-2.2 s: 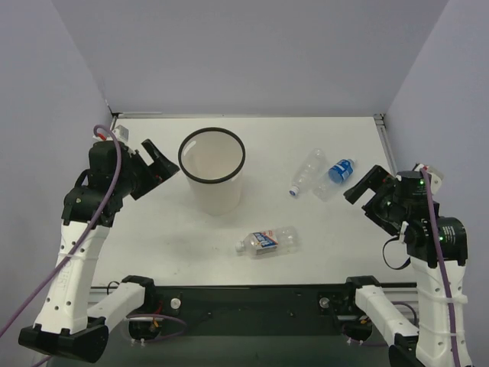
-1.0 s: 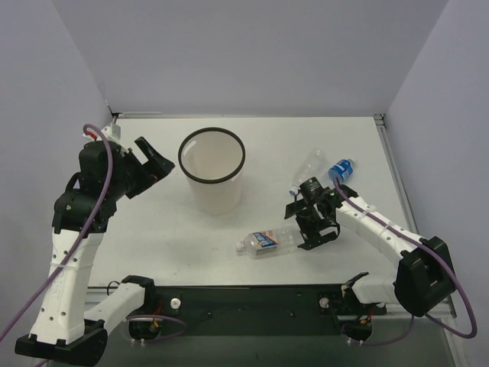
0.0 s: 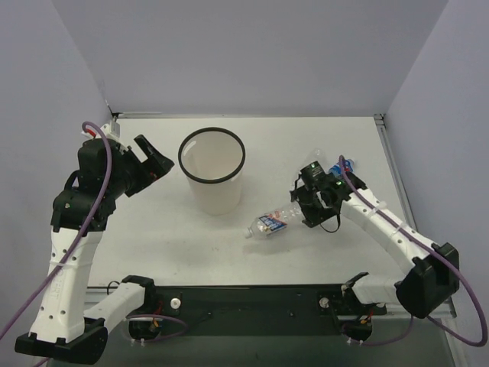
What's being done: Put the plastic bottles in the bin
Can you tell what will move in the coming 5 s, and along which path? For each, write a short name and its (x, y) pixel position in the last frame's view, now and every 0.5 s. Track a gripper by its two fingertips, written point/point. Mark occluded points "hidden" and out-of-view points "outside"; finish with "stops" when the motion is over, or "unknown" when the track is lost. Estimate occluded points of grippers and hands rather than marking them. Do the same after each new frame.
bottle with orange and blue label: (278, 219) (284, 168) (260, 139) (232, 138) (223, 150) hidden (212, 177) stops
bottle with blue label: (335, 179) (335, 179) (335, 179) (335, 179) (335, 179) (335, 179) (335, 179) (335, 179) (334, 178) (333, 172) (332, 167)
robot's right gripper: (294, 205)/(303, 220) (311, 142)/(327, 152) (256, 115)/(276, 113) (220, 109)/(239, 104) (213, 142)/(230, 136) (207, 160)/(232, 150) (279, 129)/(304, 133) (328, 153)/(345, 168) (322, 173)/(337, 188) (320, 181)/(334, 194) (324, 186)/(335, 196)

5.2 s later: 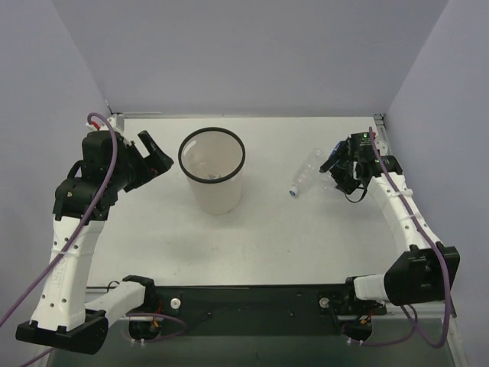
bottle with blue label: (332, 164) (280, 151) (239, 159) (223, 159) (213, 156) (211, 155) (221, 161) stops
robot's left gripper: (146, 174)/(172, 160) (148, 171)/(174, 159) (147, 162)/(174, 156) (146, 154)/(174, 150) (144, 153)/(172, 149) (143, 153)/(172, 148) (143, 153)/(172, 149) (144, 153)/(173, 149) (143, 154)/(172, 150) (144, 157)/(173, 153) (149, 158)/(177, 155)
robot's right gripper: (322, 174)/(334, 185) (269, 166)/(281, 175) (229, 178)/(241, 189) (216, 163)/(226, 179) (204, 151)/(210, 170) (202, 148)/(206, 167) (205, 141)/(211, 169) (236, 122)/(240, 150) (268, 132)/(280, 152) (300, 148)/(316, 160) (311, 140)/(327, 151)

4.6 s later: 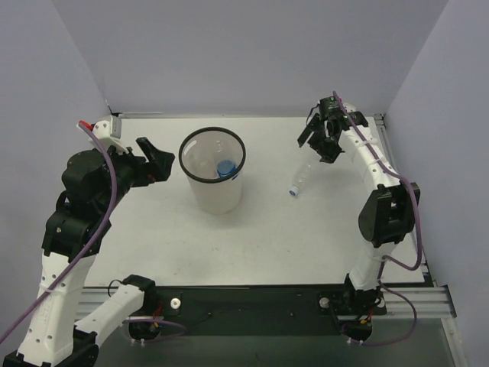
clear unlabelled bottle: (307, 172) (307, 172) (307, 172) (307, 171) (303, 148) (281, 123) (249, 117) (226, 112) (214, 118) (202, 137) (211, 159)
robot's left gripper: (145, 158)/(173, 154) (151, 158)/(179, 154) (155, 158)/(183, 154) (155, 158)/(184, 153) (157, 158)/(185, 153) (158, 160)/(185, 154) (153, 163)/(180, 158) (150, 165)/(177, 160) (149, 166)/(177, 160) (150, 166)/(178, 160) (150, 171)/(178, 166)
robot's right gripper: (303, 148)/(320, 159) (311, 140)/(327, 150) (312, 150)/(328, 158) (313, 155)/(325, 161) (316, 118)/(330, 124) (287, 89)/(304, 92) (246, 80)/(260, 78) (219, 80)/(230, 75) (205, 92)/(216, 84) (191, 114)/(201, 105) (187, 130)/(204, 117)

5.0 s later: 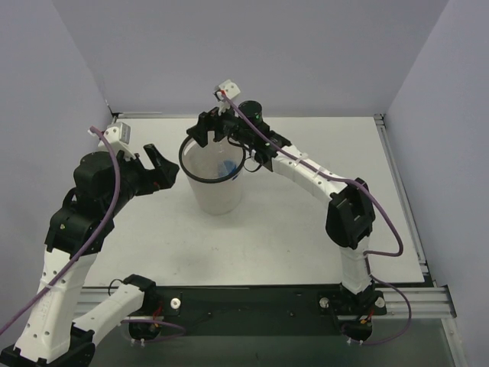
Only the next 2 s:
robot's left gripper: (150, 171)/(178, 166) (154, 168)/(182, 163) (163, 173)/(188, 168) (172, 195)/(194, 190) (172, 209)/(194, 203)
robot's right gripper: (187, 130)/(204, 117) (208, 121)/(228, 105) (249, 156)/(276, 152) (287, 187)/(315, 188) (297, 206)/(325, 209)

